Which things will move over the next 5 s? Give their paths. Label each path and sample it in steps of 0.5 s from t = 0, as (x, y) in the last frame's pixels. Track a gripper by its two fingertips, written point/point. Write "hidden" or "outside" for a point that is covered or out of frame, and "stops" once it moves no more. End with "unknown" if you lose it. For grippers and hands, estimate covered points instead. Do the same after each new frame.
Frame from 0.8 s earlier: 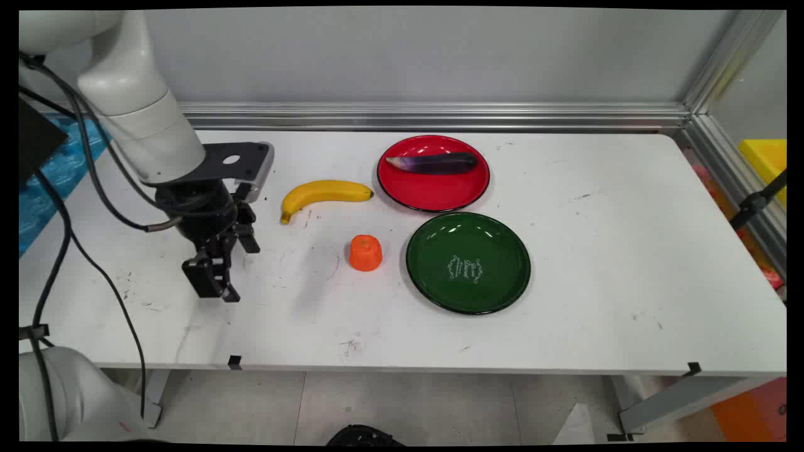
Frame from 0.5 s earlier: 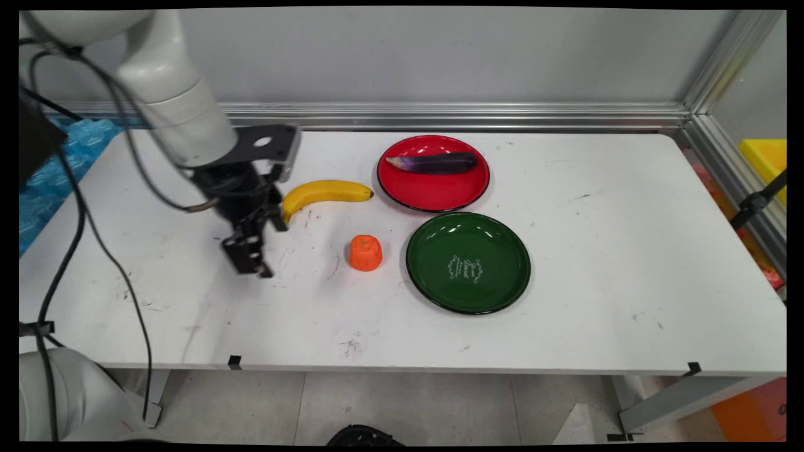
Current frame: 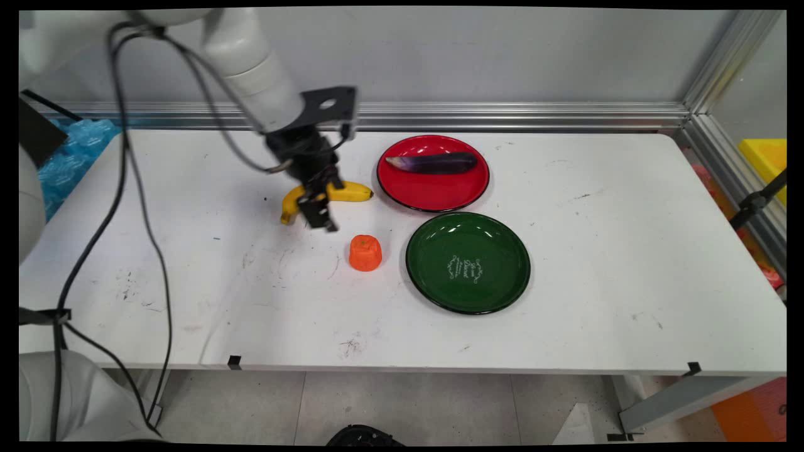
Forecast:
purple eggplant: (435, 163) (435, 163) (435, 163) (435, 163) (435, 163) (436, 163) (435, 157) (431, 151) (402, 175) (373, 199) (356, 209)
black robot gripper: (333, 230)/(340, 187) (387, 190)/(388, 152) (413, 168)/(413, 133) (422, 166)/(422, 132) (428, 174)/(426, 142) (429, 173)/(428, 153) (427, 166)/(427, 151) (422, 160)/(423, 145) (391, 185)/(392, 169) (359, 209)/(361, 193) (342, 220)/(345, 203)

